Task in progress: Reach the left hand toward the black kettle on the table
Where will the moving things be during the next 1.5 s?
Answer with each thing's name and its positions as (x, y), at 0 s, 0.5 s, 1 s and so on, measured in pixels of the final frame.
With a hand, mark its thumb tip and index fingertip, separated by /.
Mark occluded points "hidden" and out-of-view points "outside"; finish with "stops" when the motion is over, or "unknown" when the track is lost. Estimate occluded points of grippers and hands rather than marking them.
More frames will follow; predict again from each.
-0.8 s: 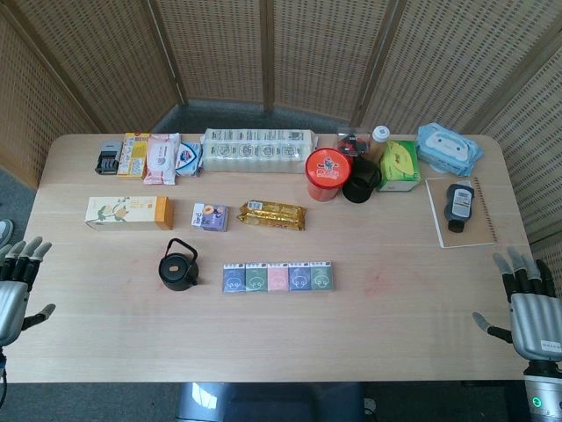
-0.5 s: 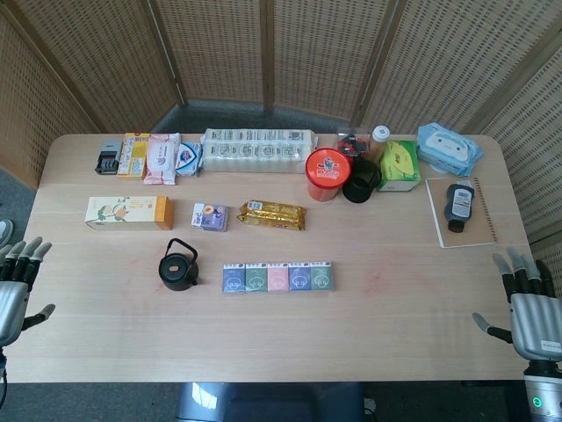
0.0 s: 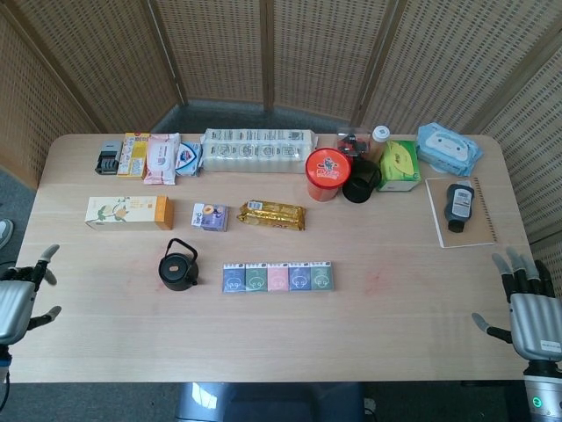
left robot hand: (59, 308)/(57, 246) (86, 306)/(97, 260) (113, 304)/(133, 271) (133, 302)/(154, 268)

